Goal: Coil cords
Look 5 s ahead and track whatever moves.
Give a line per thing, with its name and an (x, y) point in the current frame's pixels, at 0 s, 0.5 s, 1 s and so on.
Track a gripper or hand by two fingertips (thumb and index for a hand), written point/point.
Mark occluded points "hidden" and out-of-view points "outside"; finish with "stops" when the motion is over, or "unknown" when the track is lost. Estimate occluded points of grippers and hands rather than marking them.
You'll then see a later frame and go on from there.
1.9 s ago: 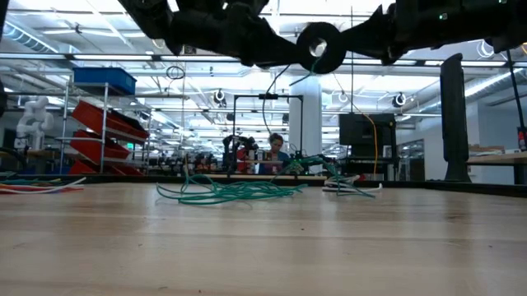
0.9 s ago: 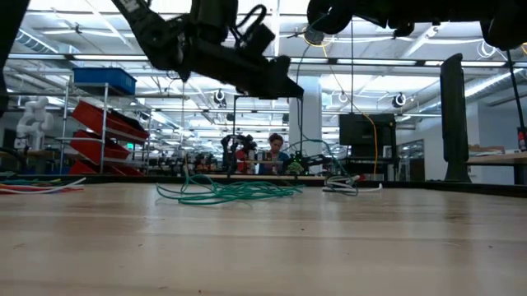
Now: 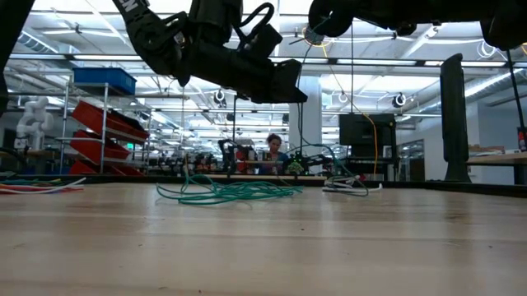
black spool: (330, 16) (331, 18) (329, 22) (308, 43) (308, 54) (310, 61) (310, 52) (307, 48) (309, 57) (311, 75) (312, 92)
thin green cord: (319, 151) (319, 153) (321, 155) (329, 164) (336, 165) (343, 166) (345, 166) (346, 166) (346, 164) (341, 161) (331, 158)
robot's left gripper: (306, 98)/(306, 98) (303, 104)/(305, 105) (309, 115)/(310, 115) (329, 140)/(329, 140) (335, 133)/(335, 133) (343, 126)/(343, 126) (340, 128)/(340, 128) (336, 133)/(336, 133) (344, 123)/(344, 123) (346, 109)/(346, 109) (332, 101)/(332, 101)
robot's right gripper: (342, 9)/(342, 9) (343, 11)/(343, 11) (341, 17)/(341, 17) (318, 37)/(318, 37) (315, 54)/(315, 54) (316, 63)/(316, 63) (313, 52)/(313, 52) (312, 46)/(312, 46) (316, 55)/(316, 55) (317, 77)/(317, 77) (317, 87)/(317, 87)

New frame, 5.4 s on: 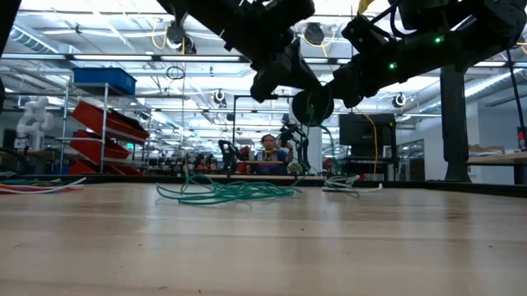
black spool: (312, 106) (309, 106) (307, 106) (311, 107) (319, 75) (328, 35) (335, 18) (342, 6) (348, 1) (354, 1) (365, 0)
thin green cord: (323, 155) (318, 153) (312, 152) (303, 150) (303, 141) (304, 130) (308, 121) (311, 112) stops
robot's left gripper: (321, 87)/(321, 87) (315, 90)/(315, 90) (314, 88)/(314, 88) (295, 100)/(295, 100) (294, 94)/(294, 94) (314, 78)/(315, 79) (323, 60)/(325, 59) (328, 71)/(330, 70) (325, 89)/(326, 89) (315, 128)/(315, 128) (268, 200)/(268, 200)
robot's right gripper: (318, 93)/(318, 93) (316, 94)/(316, 94) (311, 95)/(311, 95) (316, 99)/(316, 99) (323, 64)/(323, 64) (336, 26)/(336, 26) (347, 5)/(347, 5) outside outside outside outside

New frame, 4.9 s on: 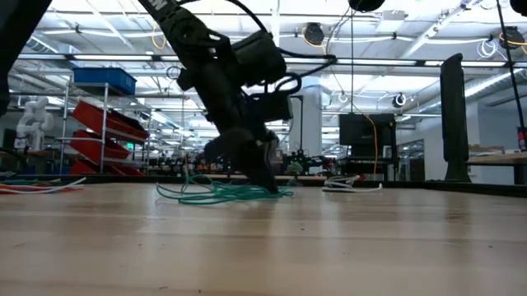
black spool: (365, 0) (367, 1) (368, 2) (367, 7) (367, 5) (366, 6) (364, 4) (363, 4) (363, 4) (363, 4) (354, 8)
thin green cord: (313, 109) (323, 115) (338, 113) (343, 130) (339, 138) (339, 139) (338, 140) (338, 141) (338, 141) (331, 143) (332, 145)
tangled green cord: (226, 192) (223, 192) (228, 183) (226, 181) (231, 195) stops
robot's left gripper: (275, 193)/(274, 193) (252, 201)/(250, 202) (283, 119)/(269, 97) (260, 101)/(252, 88) (301, 84)/(308, 80) (334, 82)/(351, 78) (343, 86)/(361, 81) (339, 87)/(357, 84) (338, 88)/(356, 85) (336, 101)/(346, 98) (347, 97)/(347, 96)

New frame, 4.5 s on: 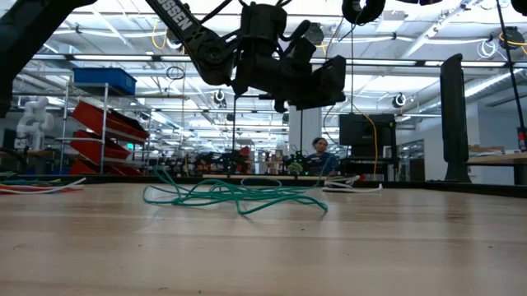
black spool: (363, 4) (354, 8) (344, 12) (323, 31) (319, 49) (323, 64) (322, 75) (323, 86) (326, 86) (331, 76) (324, 79)
thin green cord: (331, 143) (332, 145) (332, 146) (334, 150) (330, 154) (323, 149) (315, 149) (307, 151) (302, 149) (296, 145) (294, 149)
robot's left gripper: (336, 101)/(346, 98) (347, 97)/(347, 96) (356, 93)/(356, 93) (357, 98)/(357, 98) (353, 112)/(353, 112) (346, 94)/(346, 94) (332, 95)/(332, 95) (326, 82)/(326, 82) (312, 80)/(312, 80) (306, 73)/(306, 73) (301, 80)/(301, 80)
robot's right gripper: outside outside outside (332, 22)/(332, 22) (324, 44)/(324, 44) (327, 60)/(327, 60) (326, 64)/(326, 64) (326, 74)/(326, 74) (331, 77)/(331, 77) (339, 64)/(339, 64) (344, 52)/(344, 52)

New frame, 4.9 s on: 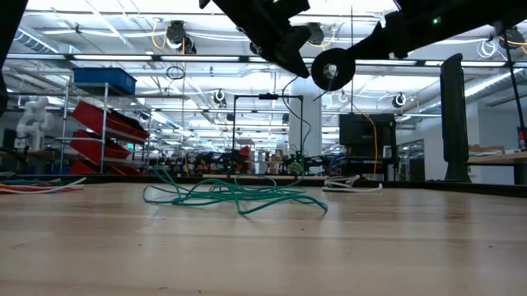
black spool: (333, 69) (287, 121) (242, 173) stops
thin green cord: (296, 145) (286, 165) (276, 185) stops
black handheld device: hidden hidden hidden hidden hidden hidden hidden hidden hidden (355, 17) (342, 38)
hand on the right: outside outside outside outside outside outside outside outside outside (396, 3)/(357, 62) (401, 16)/(357, 107)
robot's left gripper: (303, 78)/(303, 78) (299, 93)/(299, 93) (278, 146)/(281, 148) (277, 144)/(284, 148) (235, 139)/(239, 147) (225, 156)/(229, 159) (229, 158)/(232, 157) (223, 164)/(227, 161) stops
robot's right gripper: (343, 56)/(343, 56) (349, 40)/(349, 40) (342, 71)/(346, 72) (336, 76)/(343, 77) (321, 89)/(326, 91) (294, 108)/(299, 111) (265, 131)/(270, 134) (259, 144)/(263, 146) (252, 151)/(257, 153) (246, 145)/(251, 147) (247, 158)/(250, 159)

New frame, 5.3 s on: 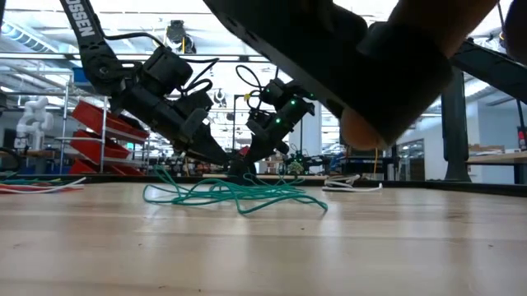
black spool: (242, 173) (241, 173) (236, 171) (228, 148) (234, 80) (239, 35) (240, 10) (243, 4) (245, 0) (243, 0) (240, 5)
thin green cord: (273, 184) (273, 184) (270, 184) (260, 181) (247, 166) (243, 151) (240, 142) stops
black handheld device: (333, 51) (339, 76) (331, 76) hidden hidden hidden hidden hidden hidden hidden hidden
hand on the right: (403, 25)/(357, 134) (288, 4)/(372, 172) (255, 29)/(359, 161) outside outside outside outside outside outside outside outside
robot's left gripper: (223, 164)/(228, 161) (223, 164)/(228, 161) (224, 163)/(228, 161) (217, 168)/(223, 167) (222, 109)/(228, 106) (204, 52)/(213, 49) (225, 64)/(236, 61) (230, 69)/(242, 67) (238, 57)/(249, 52) (240, 66)/(248, 63) (249, 64)/(249, 63)
robot's right gripper: (247, 160)/(249, 161) (247, 164)/(249, 165) (248, 170)/(248, 170) (241, 147)/(241, 147) (246, 84)/(246, 84) (251, 36)/(251, 36) (250, 12)/(250, 12) (259, 4)/(259, 4) outside stops

